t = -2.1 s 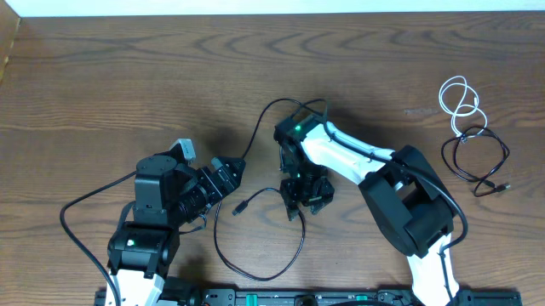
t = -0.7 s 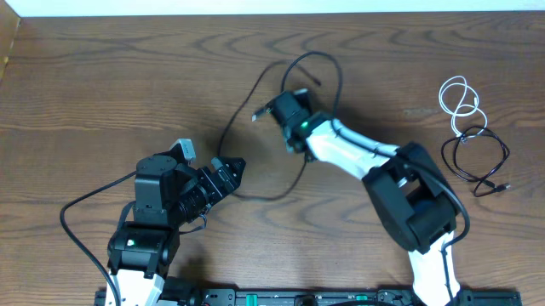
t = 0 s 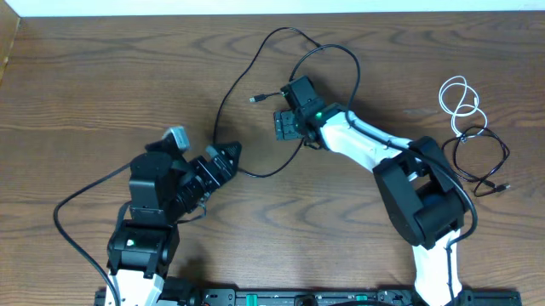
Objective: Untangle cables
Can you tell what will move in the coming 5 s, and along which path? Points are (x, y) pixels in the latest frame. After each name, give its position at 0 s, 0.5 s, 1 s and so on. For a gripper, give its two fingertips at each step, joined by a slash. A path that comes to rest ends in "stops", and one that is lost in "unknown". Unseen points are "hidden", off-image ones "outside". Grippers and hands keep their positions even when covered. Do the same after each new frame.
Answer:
long black USB cable: (266, 105) (266, 105) (266, 105) (266, 105) (269, 108) (285, 121) (293, 146) (295, 151) stops
robot's left gripper: (216, 161)/(240, 145) (205, 174)/(232, 153) (210, 170)/(224, 157) (213, 167)/(224, 156) (224, 164)/(231, 160) (252, 181)/(253, 180) (263, 219)/(268, 216) (240, 194)/(259, 186) (196, 196)/(234, 183) (200, 198)/(236, 181) (200, 198)/(237, 181)
robot's right gripper: (279, 125)/(308, 121) (295, 127)/(330, 127) (292, 130)/(326, 129) (289, 131)/(324, 129) (289, 133)/(324, 131) (288, 147)/(322, 147) (305, 143)/(338, 146) (299, 139)/(330, 141) (253, 140)/(283, 137) (240, 143)/(274, 143) (239, 144)/(273, 144)

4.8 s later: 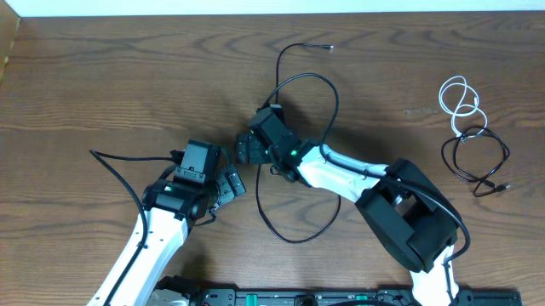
long black USB cable: (295, 151) (295, 151) (295, 151) (295, 151) (295, 151) (295, 151) (295, 151) (299, 153) (299, 153) (282, 131) (314, 122)
robot's right gripper: (237, 145)/(272, 145) (243, 143)/(275, 143) (245, 140)/(278, 141) (245, 140)/(278, 140) (244, 140)/(280, 140) (251, 128)/(281, 130) (255, 128)/(279, 130) (266, 131)/(266, 131) (261, 132)/(261, 132) (246, 62)/(246, 62) (305, 119)/(305, 119)

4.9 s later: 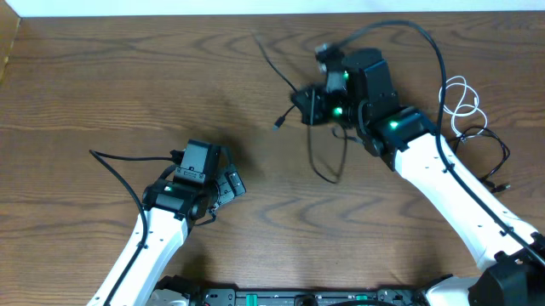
long black USB cable: (308, 117) (336, 140) (363, 163) (354, 167) (358, 175) (363, 174) (366, 173) (366, 173) (366, 173) (366, 173) (351, 162)
robot's right gripper: (296, 102)/(296, 102) (334, 169)/(334, 169) (341, 189)/(341, 189) (306, 182)/(306, 182) (332, 193)/(332, 193) (346, 201)/(363, 197) (342, 202)/(372, 195) (337, 194)/(360, 189) (353, 188)/(367, 187) (363, 197)/(366, 197) (337, 171)/(337, 171)

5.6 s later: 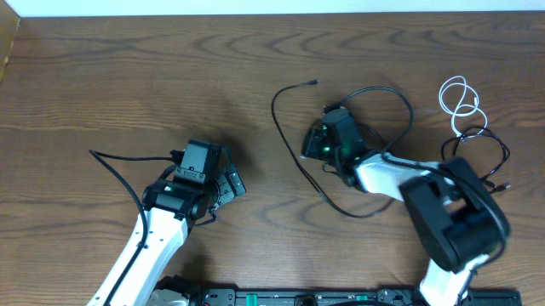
long black USB cable: (334, 150) (316, 140) (300, 132) (298, 131) (298, 131) (298, 131) (297, 131) (294, 132) (273, 144) (265, 155) (267, 172)
robot's right gripper: (307, 139)/(307, 139) (286, 126)/(286, 126) (257, 123)/(271, 123) (274, 135)/(299, 137) (305, 150)/(321, 152) (290, 180)/(303, 195) (292, 171)/(300, 187) (294, 176)/(296, 182) (301, 179)/(301, 179) (305, 181)/(305, 181) (317, 194)/(317, 194)

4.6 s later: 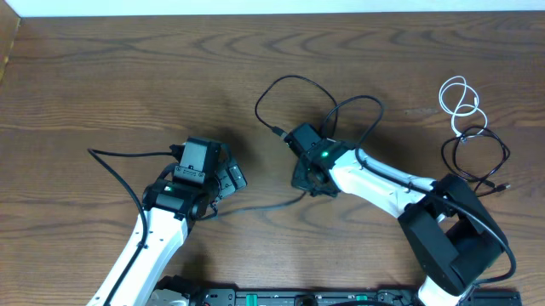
long black USB cable: (264, 157) (267, 175) (266, 183) (264, 191) (263, 197) (263, 199) (261, 200) (258, 201) (244, 203) (250, 198) (256, 199)
robot's left gripper: (201, 189)/(238, 173) (208, 183)/(244, 166) (221, 143)/(255, 125) (216, 154)/(247, 134) (230, 143)/(256, 124) (214, 159)/(239, 146) (218, 154)/(234, 145) (219, 153)/(224, 151) (188, 189)/(191, 188) (202, 207)/(204, 206) (204, 214)/(206, 214)
robot's right gripper: (309, 184)/(309, 184) (316, 196)/(316, 196) (316, 196)/(316, 196) (288, 215)/(288, 215) (299, 236)/(299, 236) (298, 235)/(298, 235) (298, 235)/(298, 235) (298, 235)/(298, 235) (295, 227)/(295, 227) (321, 180)/(321, 180) (321, 173)/(332, 175)

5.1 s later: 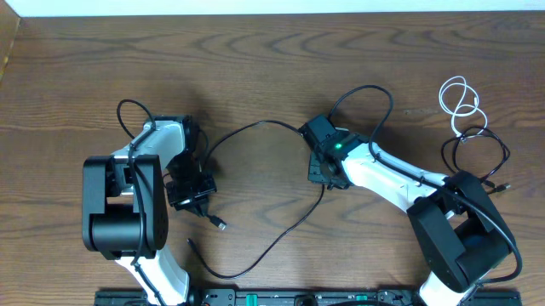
long black USB cable: (256, 200) (258, 199) (260, 198) (261, 197) (261, 197) (261, 198) (262, 198) (286, 158) (355, 78) (437, 91) (443, 122)
robot's left gripper: (203, 216)/(205, 215) (202, 213)/(207, 211) (207, 209)/(212, 208) (223, 209)/(228, 208) (223, 209)/(228, 208) (223, 209)/(228, 208) (214, 210)/(234, 204) (189, 175)/(216, 166) (176, 171)/(217, 158) stops
robot's right gripper: (319, 172)/(335, 175) (305, 158)/(330, 159) (310, 154)/(336, 153) (322, 162)/(349, 163) (318, 183)/(334, 183) (321, 184)/(329, 184) (324, 185)/(324, 185) (334, 120)/(334, 120) (377, 20)/(377, 20) (499, 67)/(499, 67) (499, 91)/(532, 116)

